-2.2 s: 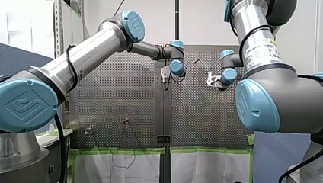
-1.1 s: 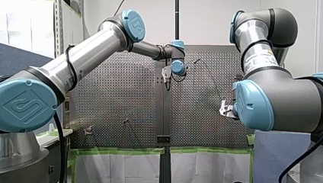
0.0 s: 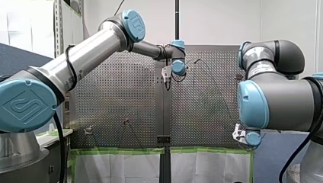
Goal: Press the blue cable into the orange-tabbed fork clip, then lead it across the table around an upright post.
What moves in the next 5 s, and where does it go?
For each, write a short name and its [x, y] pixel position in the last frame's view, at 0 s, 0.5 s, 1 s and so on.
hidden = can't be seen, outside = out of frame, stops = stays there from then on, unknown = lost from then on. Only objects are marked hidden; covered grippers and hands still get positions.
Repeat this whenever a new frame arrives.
robot's left gripper: [183, 71] [183, 72] [183, 72] [182, 75] [182, 76] [184, 76] [182, 69] [179, 61] [180, 53] [184, 47] [188, 51]
robot's right gripper: [251, 138] [250, 149] [246, 147] [245, 146] [245, 146] [244, 146] stops

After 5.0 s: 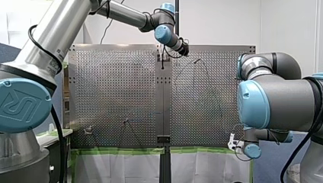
robot's left gripper: [188, 51] [187, 42] [184, 48] [184, 49] [180, 50] [176, 49] [176, 49] [177, 49] [175, 42] [175, 32] [171, 29]

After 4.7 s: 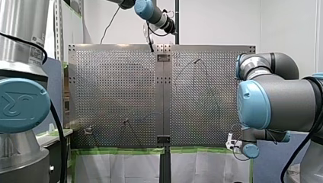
robot's left gripper: [174, 29] [172, 38] [174, 61] [169, 70] [166, 78] [163, 85] [159, 91] [155, 98] [150, 104] [146, 108] [146, 108]

